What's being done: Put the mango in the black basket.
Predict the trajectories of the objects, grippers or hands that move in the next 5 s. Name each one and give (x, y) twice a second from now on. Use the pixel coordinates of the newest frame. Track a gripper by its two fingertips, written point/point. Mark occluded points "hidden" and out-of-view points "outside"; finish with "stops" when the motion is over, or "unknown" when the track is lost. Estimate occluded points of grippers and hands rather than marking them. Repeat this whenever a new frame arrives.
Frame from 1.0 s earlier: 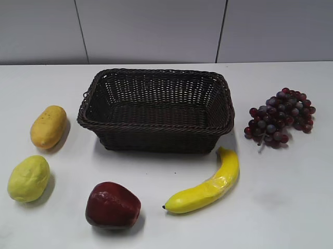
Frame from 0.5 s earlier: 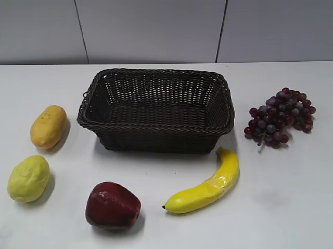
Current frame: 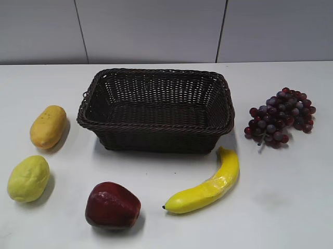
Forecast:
orange mango: (48, 127) (48, 127) (48, 127) (48, 127) (49, 127) (49, 92) (101, 40) (144, 105) (147, 115) stops
robot's left gripper: outside outside outside (12, 111)/(45, 121) (33, 133)/(61, 142) (30, 114)/(55, 122) (83, 34)/(108, 41) (145, 102)/(166, 113) (125, 76)/(149, 93) outside outside

